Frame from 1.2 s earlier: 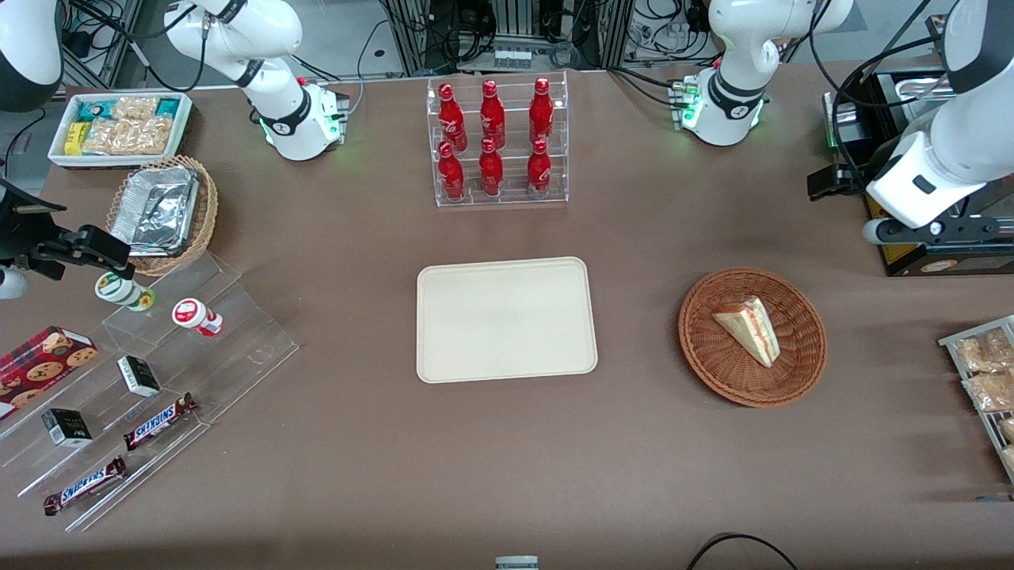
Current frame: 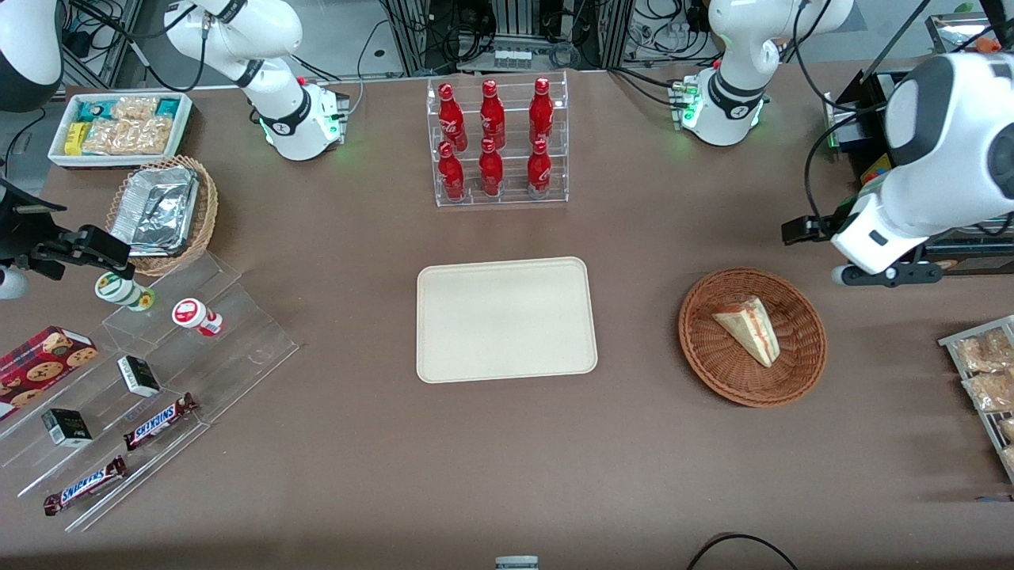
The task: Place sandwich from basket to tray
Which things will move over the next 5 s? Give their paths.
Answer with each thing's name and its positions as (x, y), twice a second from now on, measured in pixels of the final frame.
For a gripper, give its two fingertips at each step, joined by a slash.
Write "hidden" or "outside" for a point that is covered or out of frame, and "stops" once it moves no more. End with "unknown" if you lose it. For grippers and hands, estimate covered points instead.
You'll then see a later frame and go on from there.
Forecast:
triangular sandwich: (749, 329) (749, 329) (749, 329) (749, 329) (749, 329) (749, 329) (747, 327) (710, 322) (639, 318) (571, 315) (529, 315)
gripper: (788, 239)/(843, 236) (767, 258)/(816, 251) (760, 293)/(797, 268) (746, 311)/(776, 282) (736, 322)/(765, 294) (734, 324)/(761, 296) (741, 316)/(752, 305) (719, 302)/(724, 298) (644, 289)/(650, 287) (563, 289)/(570, 288) (520, 290)/(526, 289)

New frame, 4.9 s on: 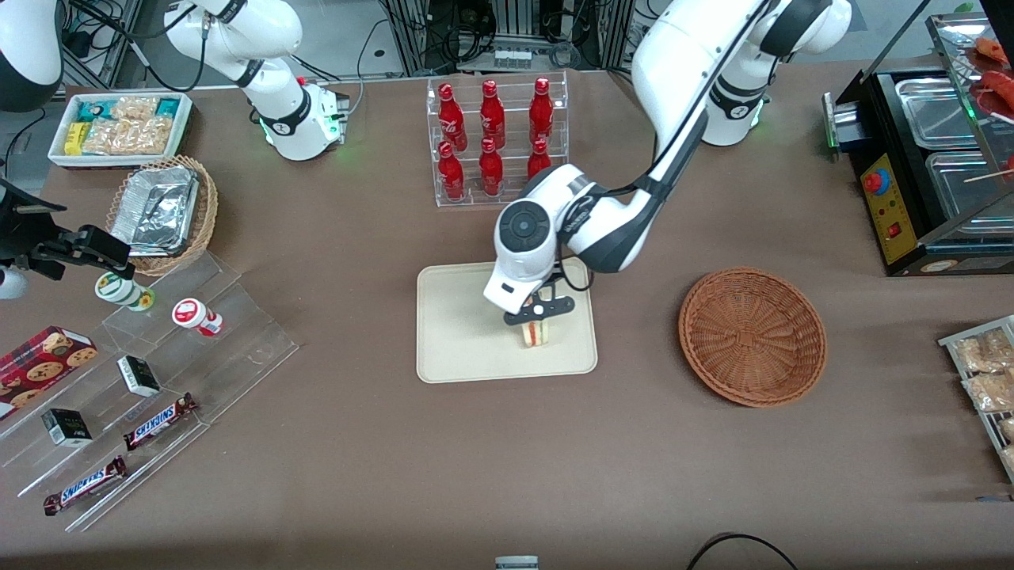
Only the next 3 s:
triangular sandwich: (534, 315) (513, 315) stops
gripper: (527, 290)/(533, 289) (505, 291)/(511, 290) (504, 295)/(510, 293) (487, 300)/(516, 291) (515, 300)/(560, 289) (619, 313)/(669, 306) (724, 273)/(780, 277)

